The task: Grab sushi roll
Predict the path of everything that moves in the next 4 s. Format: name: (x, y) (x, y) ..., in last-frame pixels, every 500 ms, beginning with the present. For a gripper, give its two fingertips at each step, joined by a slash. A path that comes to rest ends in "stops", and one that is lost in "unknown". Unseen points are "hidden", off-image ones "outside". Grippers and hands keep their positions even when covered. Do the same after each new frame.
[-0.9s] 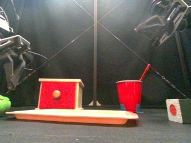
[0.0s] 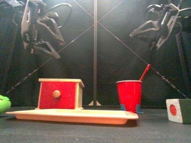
left gripper: (63, 44)/(59, 57) (75, 35)/(73, 47) (70, 34)/(70, 46) (66, 37)/(66, 49) (64, 38)/(65, 50) stops
right gripper: (130, 35)/(132, 37) (138, 50)/(140, 51) (154, 63)/(157, 64) (159, 66)/(162, 66) (180, 74)/(169, 79) (190, 88)/(175, 92) (190, 108)/(182, 107) (190, 113)/(184, 111) (190, 113)/(184, 111)

